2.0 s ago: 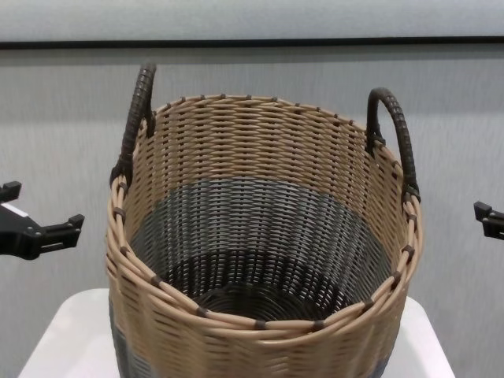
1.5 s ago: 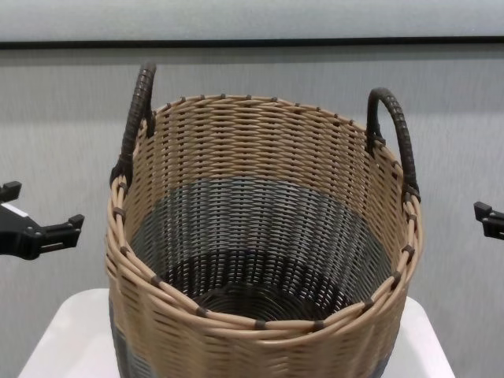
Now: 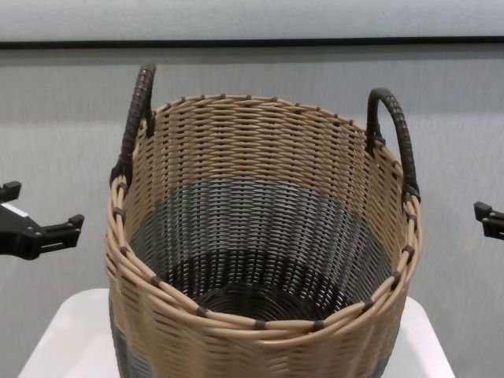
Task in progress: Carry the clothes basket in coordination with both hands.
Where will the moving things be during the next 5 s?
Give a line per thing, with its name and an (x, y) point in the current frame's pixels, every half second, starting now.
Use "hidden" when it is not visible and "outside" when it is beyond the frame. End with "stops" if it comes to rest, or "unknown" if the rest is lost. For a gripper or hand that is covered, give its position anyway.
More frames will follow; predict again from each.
robot's left gripper: (45, 205) (46, 205) (45, 205) (45, 205) (47, 203) (15, 174) outside (40, 91) (80, 63) (124, 94) (130, 102)

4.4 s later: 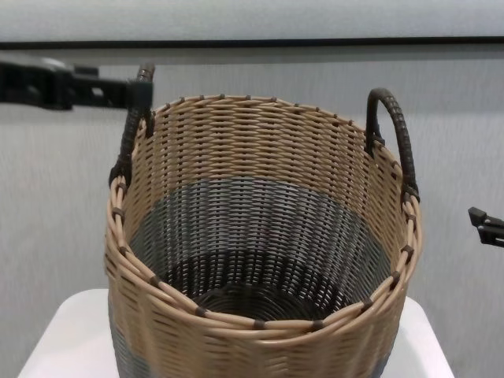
robot's left gripper: (118, 88) (133, 101) (126, 106) (129, 102) (139, 126) (138, 116) stops
robot's right gripper: outside outside outside outside outside outside outside outside (456, 81) (411, 108) (379, 128)

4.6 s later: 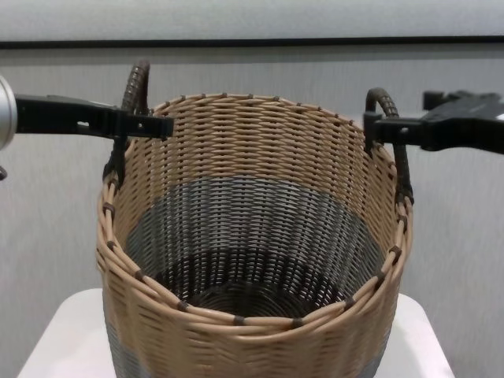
robot's right gripper: (403, 114) (377, 130) (373, 130) (374, 130) (373, 130) (374, 130) stops

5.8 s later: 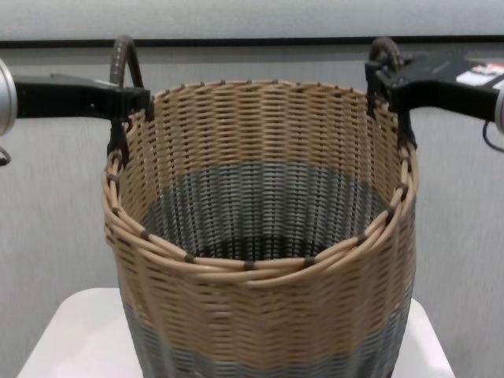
woven clothes basket: (262, 228) (261, 216) (254, 203) (252, 199) (250, 196) (250, 192) stops
robot's left gripper: (140, 92) (142, 71) (134, 45) (136, 6) outside outside stops
robot's right gripper: (379, 67) (381, 44) (381, 23) (383, 25) (389, 22) (393, 17) stops

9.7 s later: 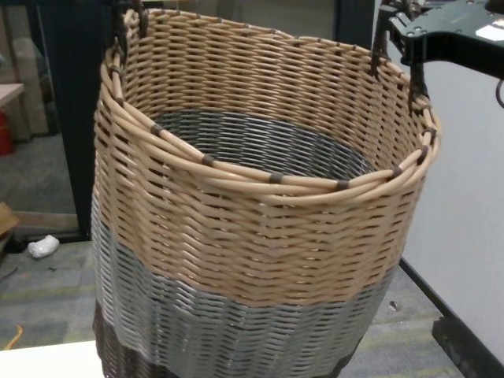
woven clothes basket: (252, 191) (251, 191) (236, 193) (220, 195) (195, 205) (164, 230) (132, 239) (111, 239) (101, 233) (102, 230) (112, 228)
robot's left gripper: outside outside outside outside (74, 21) (35, 67) outside outside outside outside outside
robot's right gripper: (393, 18) (393, 17) (391, 15) (361, 15) (312, 20) (255, 60) (215, 87) (165, 88) (138, 82) (132, 91) (134, 95)

